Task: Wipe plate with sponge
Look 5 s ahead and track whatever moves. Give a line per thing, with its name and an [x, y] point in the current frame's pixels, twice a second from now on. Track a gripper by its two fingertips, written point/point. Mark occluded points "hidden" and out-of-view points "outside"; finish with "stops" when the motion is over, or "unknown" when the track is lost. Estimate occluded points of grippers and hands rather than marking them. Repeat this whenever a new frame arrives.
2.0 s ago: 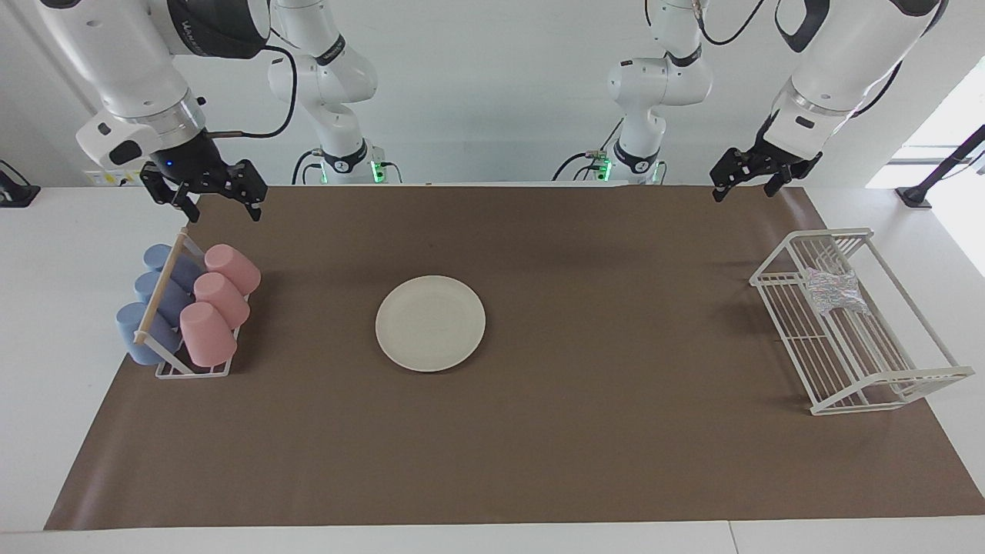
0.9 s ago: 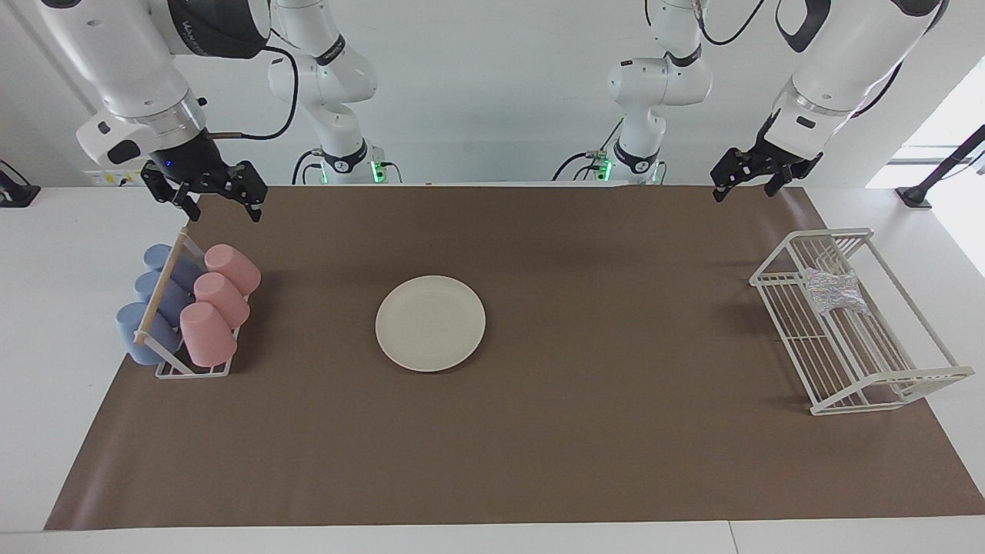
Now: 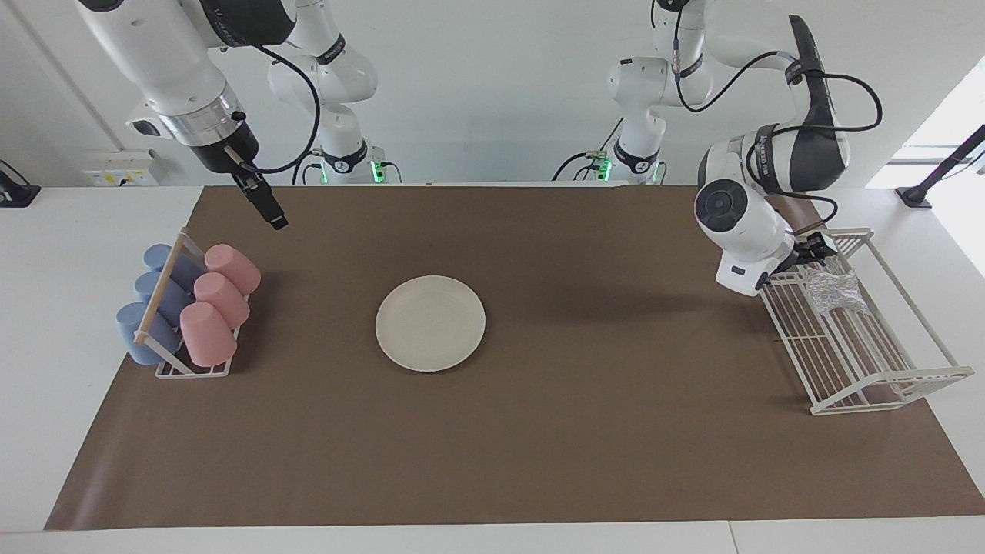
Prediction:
silver-grey mesh sponge: [834, 291] [834, 291] [839, 291] [841, 290] [777, 260] [702, 237] [640, 219] [562, 198] [534, 186] [531, 181] [530, 175]
robot's left gripper: [772, 279]/[822, 261] [785, 295]/[834, 278] [811, 292]/[829, 286] [824, 289]/[827, 288] [771, 250]/[773, 249] [703, 224]/[704, 223] [630, 208]/[631, 208] [573, 186]/[573, 187] [552, 176]/[553, 177] [550, 168]/[550, 170] [550, 162]/[550, 163]
robot's right gripper: [259, 192]/[281, 226] [316, 176]/[320, 217] [327, 167]/[333, 208] [343, 163]/[348, 204] [381, 152]/[389, 193] [426, 151]/[429, 188] [430, 152]/[433, 189] [444, 154]/[447, 190] [502, 146]/[508, 177] [514, 154]/[519, 184] [525, 167]/[527, 181]

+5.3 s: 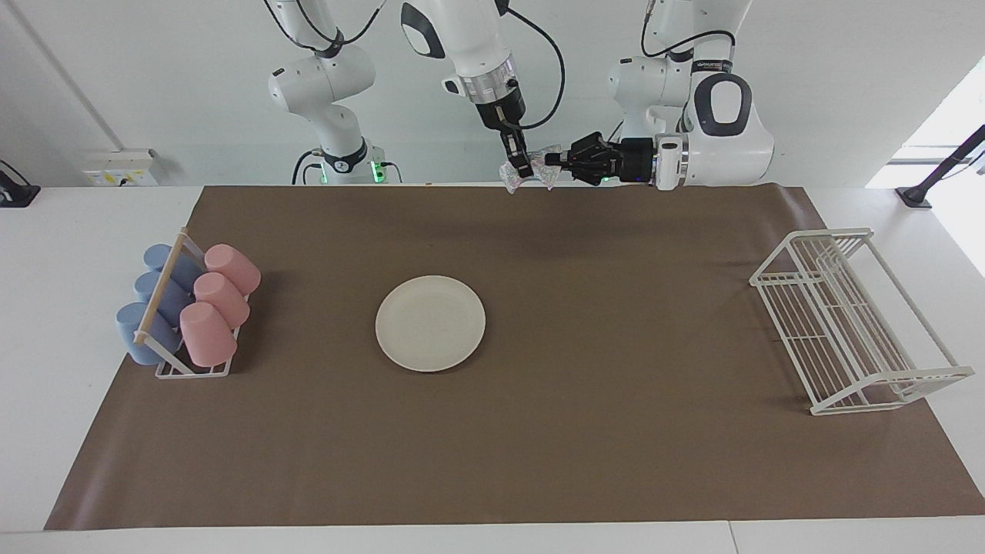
silver-grey mesh sponge: [531, 172] [529, 173] [515, 199] [472, 277] [454, 301] [423, 314] [444, 311] [429, 319] [436, 316] [458, 308] [474, 287]
robot's left gripper: [549, 160]/[549, 162] [550, 157]/[552, 168] [572, 160]/[587, 184] [619, 195]/[645, 209] [664, 223]/[701, 229] [683, 226]/[721, 228] [683, 226]/[720, 228] [683, 227]/[721, 228] [683, 227]/[721, 228] [683, 227]/[720, 228] [667, 226]/[699, 228]
robot's right gripper: [527, 173]/[528, 177] [527, 174]/[527, 177] [512, 198]/[514, 201] [465, 284]/[466, 287] [452, 305]/[453, 308] [405, 323]/[407, 325] [458, 308]/[460, 311] [413, 329]/[415, 331] [424, 325]/[426, 328] [452, 313]/[454, 316] [478, 270]/[480, 274]

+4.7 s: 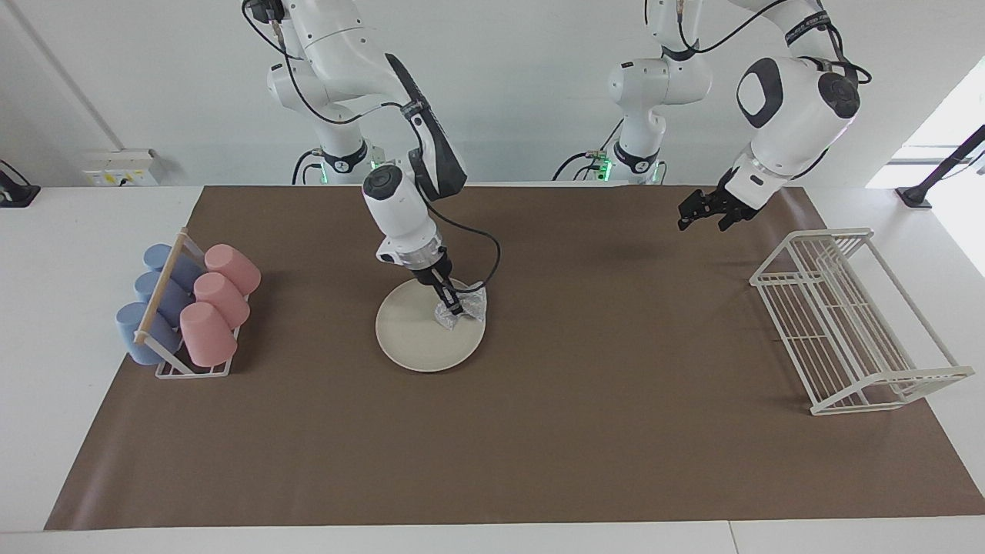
silver-grey mesh sponge: [460, 308] [486, 268] [514, 195] [530, 173] [529, 178] [529, 178] [530, 179] [545, 183] [585, 203] [653, 223] [739, 220]
robot's left gripper: [683, 227]/[720, 227] [649, 218]/[673, 224] [617, 189]/[622, 203] [571, 174]/[574, 189] [552, 174]/[556, 184] [550, 177]/[550, 178] [550, 177]/[551, 177] [561, 182]/[562, 183] [600, 209]/[600, 209] [661, 227]/[663, 227] [737, 215]/[739, 214]
robot's right gripper: [469, 302]/[471, 305] [469, 238]/[471, 241] [500, 185]/[501, 189] [525, 178]/[526, 182] [524, 179]/[525, 182] [524, 179]/[525, 183] [516, 172]/[524, 188] [440, 174]/[473, 197] [320, 199]/[366, 211] [275, 213]/[326, 216] [219, 234]/[277, 230]

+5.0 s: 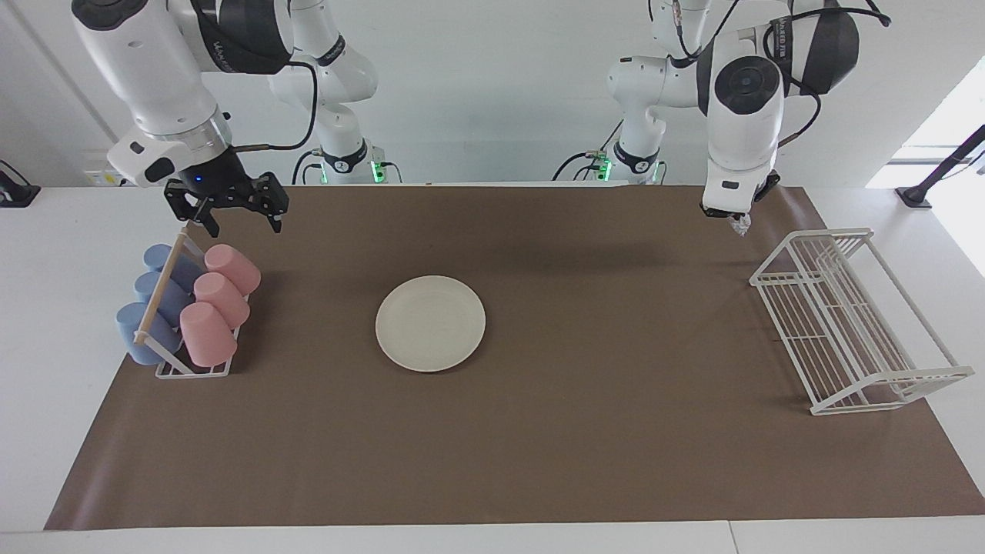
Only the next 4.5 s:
silver-grey mesh sponge: [739, 220] [791, 243] [844, 266] [848, 289] [846, 297] [839, 298] stops
robot's left gripper: [736, 216]/[739, 214] [800, 231]/[803, 229] [838, 267]/[840, 266] [834, 294]/[836, 292] [833, 299]/[843, 293] [812, 309]/[857, 281] [792, 304]/[837, 272] [759, 242]/[803, 219] [732, 199]/[774, 188] [725, 206]/[769, 197]
robot's right gripper: [220, 234]/[277, 230] [218, 220]/[273, 220] [207, 217]/[261, 218] [200, 220]/[255, 222] stops

